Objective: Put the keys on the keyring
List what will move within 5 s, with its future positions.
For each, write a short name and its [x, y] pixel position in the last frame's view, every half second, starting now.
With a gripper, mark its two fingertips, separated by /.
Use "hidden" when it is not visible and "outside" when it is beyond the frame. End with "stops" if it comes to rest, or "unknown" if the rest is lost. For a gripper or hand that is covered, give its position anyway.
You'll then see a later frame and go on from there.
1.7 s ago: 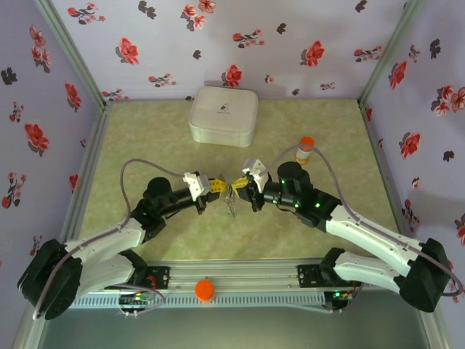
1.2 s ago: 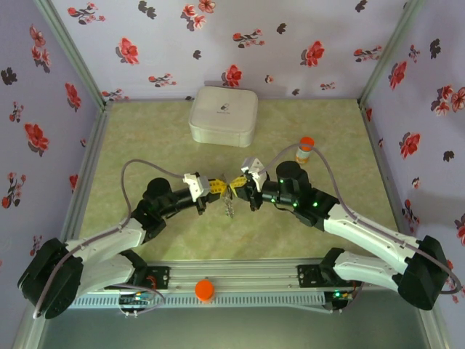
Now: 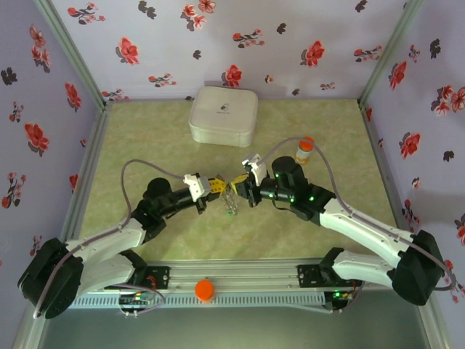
metal keyring disc with keys: [227, 194] [230, 197] [232, 201] [232, 202] [232, 203] [232, 204] [231, 203] [230, 197] stops
robot's left gripper: [226, 185]/[226, 186] [230, 187]/[230, 188] [232, 192]/[232, 193] [232, 193]/[232, 193] [230, 190]/[231, 198] [231, 194]/[231, 198] [231, 198]/[231, 198] [229, 188]/[229, 189] stops
robot's right gripper: [234, 183]/[234, 182] [243, 184]/[250, 175] [236, 195]/[239, 186] [233, 192]/[233, 190] [235, 192]/[236, 192] [232, 197]/[232, 196] [237, 196]/[239, 186] [236, 191]/[241, 183] [233, 188]/[237, 184] [235, 186]/[235, 186] [234, 188]/[238, 184]

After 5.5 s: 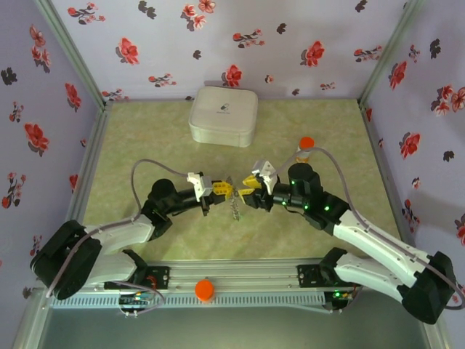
metal keyring disc with keys: [233, 198] [235, 202] [237, 206] [238, 210] [237, 209] [237, 204] [236, 200] [238, 199] [237, 199] [239, 201] [239, 203]
robot's left gripper: [233, 189]/[233, 189] [236, 194]/[236, 194] [236, 196]/[236, 196] [236, 192]/[238, 202] [237, 198]/[237, 201] [239, 196]/[239, 196] [238, 188]/[238, 189] [238, 190]/[238, 191] [237, 190]/[237, 191] [239, 191]/[239, 191] [240, 193]/[240, 194]
robot's right gripper: [240, 192]/[244, 183] [238, 194]/[240, 188] [237, 195]/[237, 195] [239, 198]/[239, 197] [239, 201]/[239, 200] [245, 199]/[247, 191] [246, 193]/[249, 188] [242, 191]/[243, 189] stops

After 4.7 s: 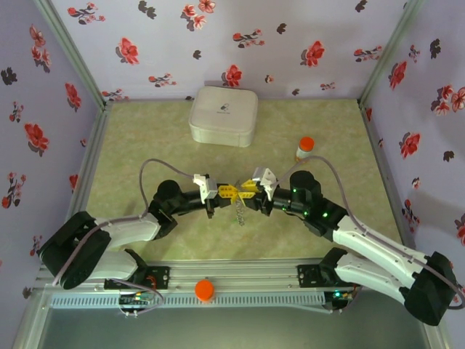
robot's right gripper: [240, 194]/[243, 187] [242, 196]/[244, 191] [241, 196]/[241, 195] [244, 198]/[244, 197] [240, 202]/[241, 198] [242, 187]/[248, 179] [242, 192]/[248, 188] [244, 191]/[245, 190] [244, 191]/[251, 186] [247, 199]/[251, 190] [244, 197]/[244, 197]

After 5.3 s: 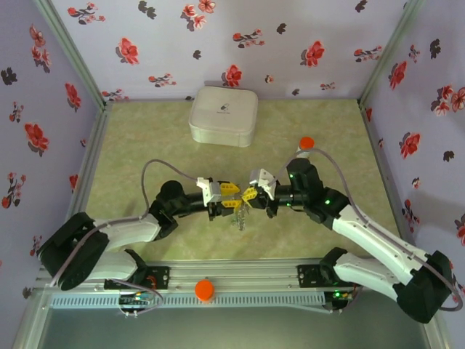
metal keyring disc with keys: [240, 207] [240, 210] [246, 211] [247, 217] [246, 214] [246, 216] [246, 216] [246, 216] [238, 210] stops
robot's left gripper: [240, 191]/[242, 202] [238, 200]/[239, 202] [238, 198]/[238, 199] [240, 200]/[240, 200] [239, 203]/[240, 204] [240, 205]/[240, 205] [240, 205]/[240, 206] [239, 204]/[240, 207] stops

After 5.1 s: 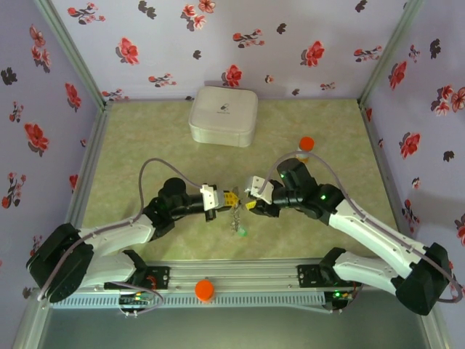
metal keyring disc with keys: [236, 209] [238, 206] [235, 205] [240, 204] [238, 206] [240, 204] [240, 206] [243, 204] [226, 202] [211, 202] [241, 198]
robot's left gripper: [238, 200]/[239, 200] [240, 197]/[240, 198] [241, 195]/[241, 196] [241, 196]/[241, 196] [241, 196]/[241, 196] [240, 194]/[240, 195] [240, 195]/[240, 195] [231, 180]/[238, 197] [186, 155]/[207, 167] [143, 158]/[170, 159] [147, 162]/[173, 163]
robot's right gripper: [248, 205]/[249, 197] [244, 205]/[245, 198] [241, 204]/[243, 196] [243, 207]/[245, 198] [242, 204]/[243, 200] [245, 199]/[245, 199] [247, 198]/[247, 197] [251, 196]/[251, 195] [230, 195]/[231, 194] [216, 195]/[216, 194] [252, 204]/[252, 204]

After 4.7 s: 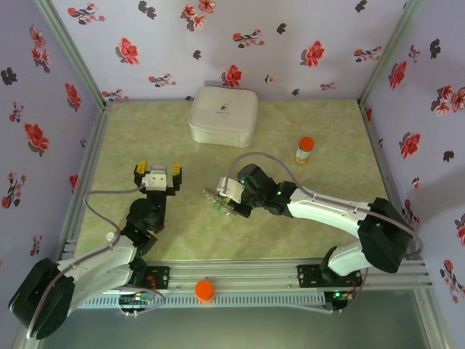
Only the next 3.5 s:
metal keyring disc with keys: [222, 203] [253, 195] stops
robot's left gripper: [148, 161]/[174, 162] [139, 161]/[165, 160] [122, 162]/[150, 156] [109, 154]/[137, 147] [116, 161]/[143, 158] [115, 167]/[142, 162] [121, 169]/[147, 165] [125, 169]/[150, 166]
robot's right gripper: [229, 200]/[229, 199] [262, 209]/[263, 201] [283, 166]/[299, 156] [316, 149]/[333, 151] [317, 162]/[333, 164] stops

